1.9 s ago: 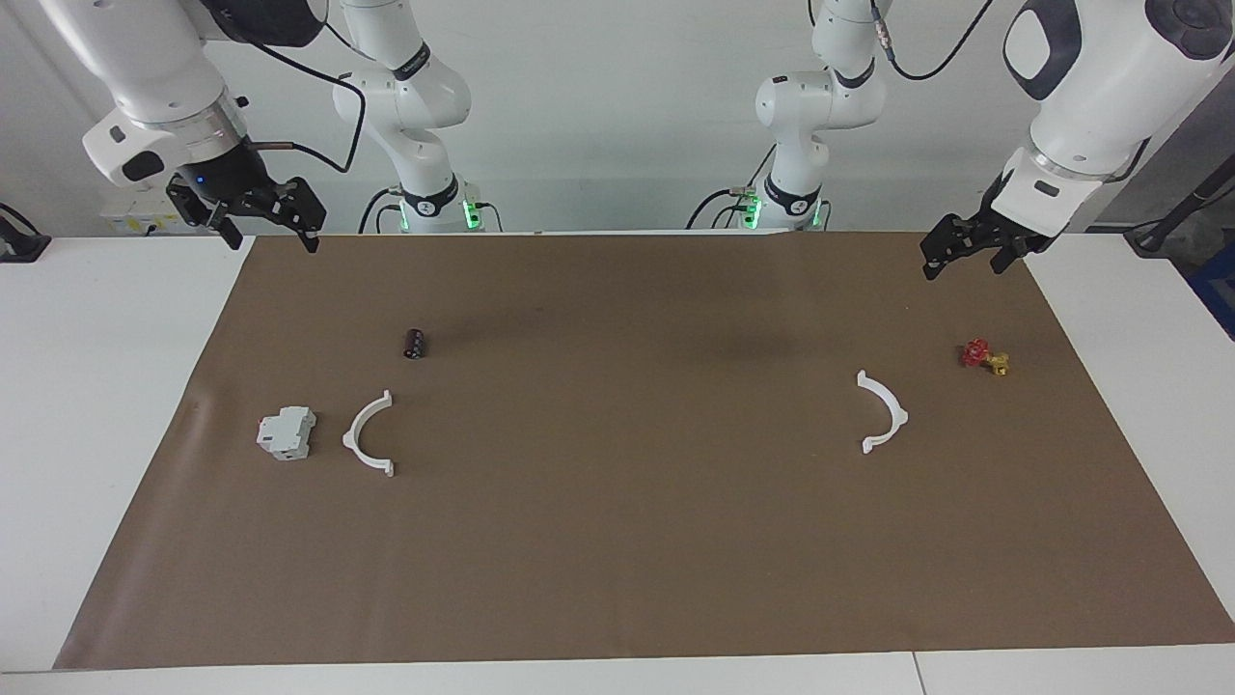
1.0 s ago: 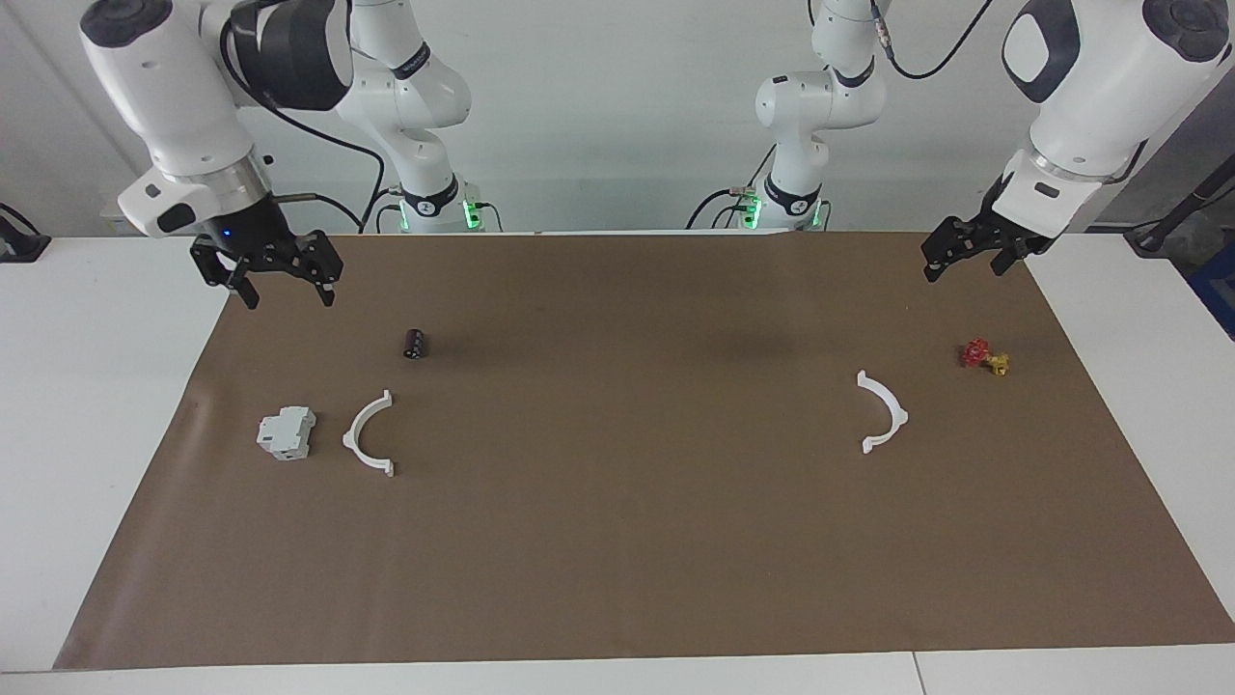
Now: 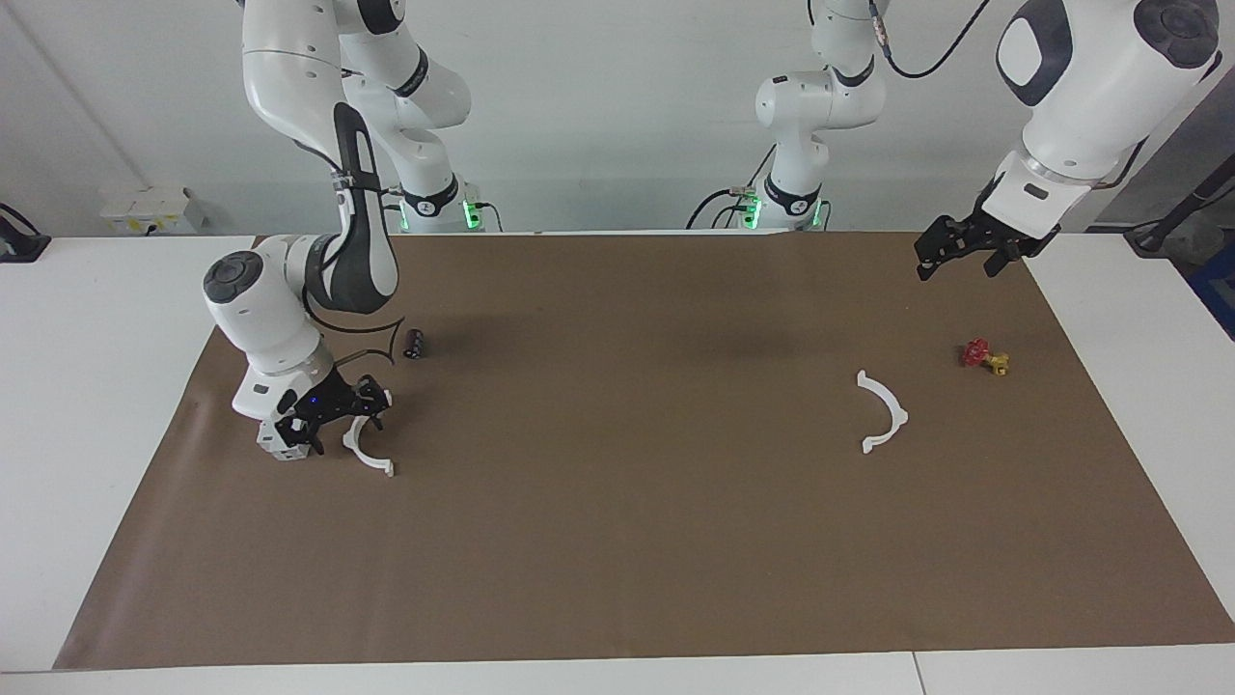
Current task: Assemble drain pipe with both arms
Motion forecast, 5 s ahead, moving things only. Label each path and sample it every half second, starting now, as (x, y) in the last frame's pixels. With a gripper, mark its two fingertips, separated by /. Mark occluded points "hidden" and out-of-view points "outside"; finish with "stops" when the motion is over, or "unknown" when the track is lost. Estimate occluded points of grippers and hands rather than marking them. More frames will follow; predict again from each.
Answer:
white half-ring pipe clamp: (367, 432) (367, 432) (372, 434) (507, 404) (604, 398) (630, 398) stops
robot's left gripper: (928, 274)/(991, 269) (931, 277)/(994, 272) (931, 277)/(994, 272) (931, 277)/(994, 273) (930, 277)/(993, 273) (932, 279)/(995, 275) (932, 280)/(995, 275) (933, 305)/(996, 301) (911, 365)/(968, 359) (899, 393)/(951, 387) (888, 414)/(934, 404)
robot's right gripper: (322, 450)/(376, 428) (336, 453)/(361, 442) (349, 446)/(361, 443) (481, 414)/(494, 412) (591, 408)/(603, 406) (608, 408)/(619, 406) (605, 407)/(619, 404) (561, 401)/(615, 396) (389, 374)/(451, 379) (267, 341)/(330, 345) (203, 260)/(276, 267)

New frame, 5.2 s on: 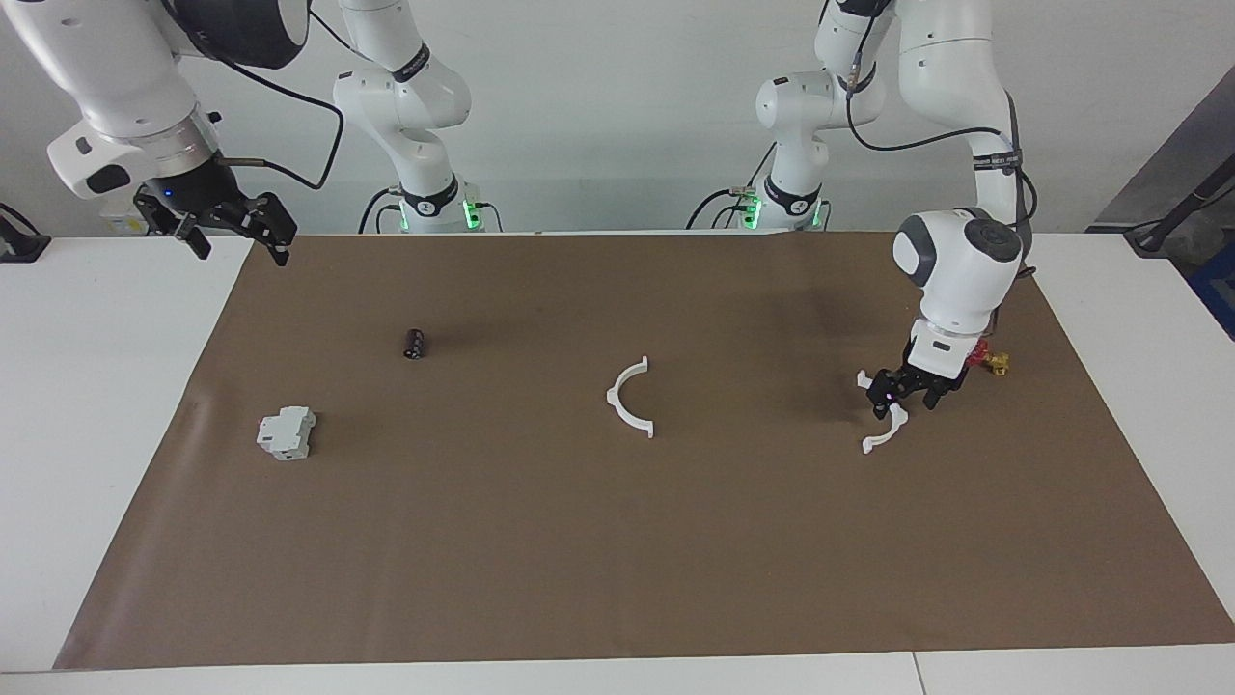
white half-ring pipe clamp: (884, 411) (884, 411) (884, 411) (884, 411) (877, 423) (804, 414) (723, 399) (686, 394) (676, 396) stops
robot's left gripper: (883, 417)/(929, 406) (882, 417)/(928, 407) (881, 418)/(926, 408) (877, 424)/(918, 415) (894, 425)/(904, 423) (822, 417)/(833, 416) (732, 399)/(743, 398) (692, 399)/(703, 399) (684, 400)/(695, 400) stops
robot's right gripper: (209, 253)/(282, 260) (229, 255)/(301, 260) stops

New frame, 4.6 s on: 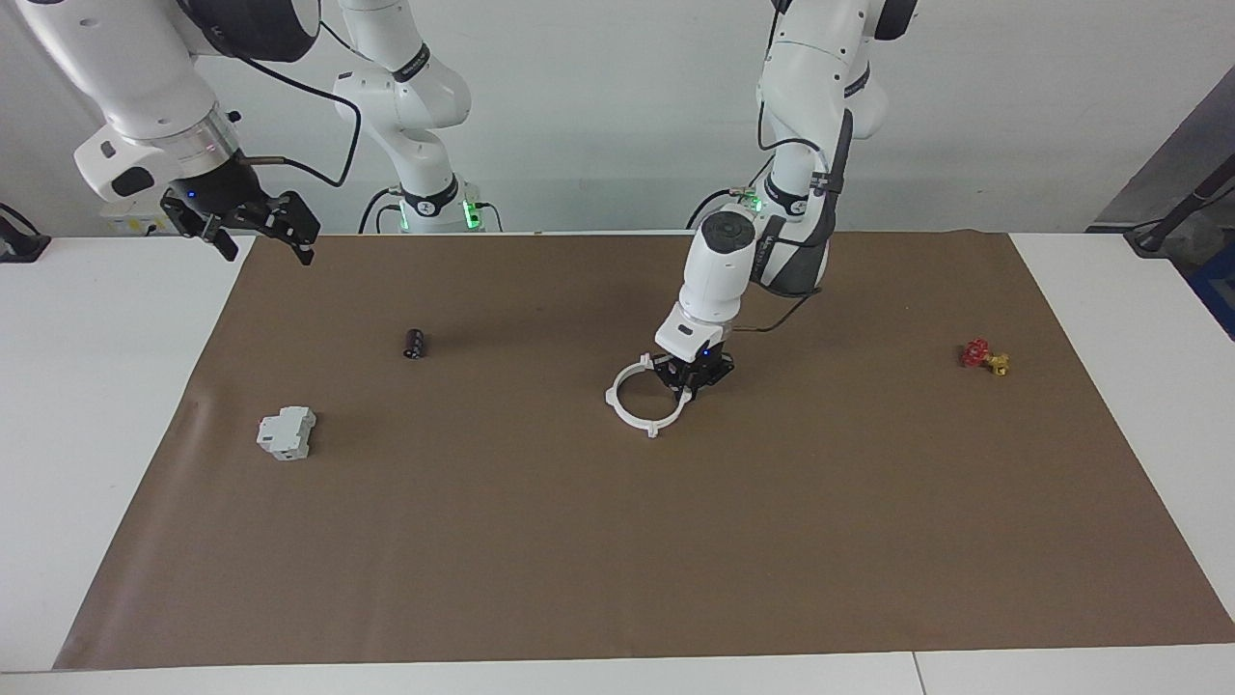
robot's left gripper: (679, 399)/(690, 398) (679, 399)/(690, 398) (679, 399)/(690, 398) (662, 393)/(705, 391) (667, 391)/(716, 388) (736, 360)/(789, 351) (884, 327)/(942, 320) (942, 280)/(1004, 274) (919, 268)/(983, 265) (905, 259)/(970, 258) (915, 243)/(980, 241)

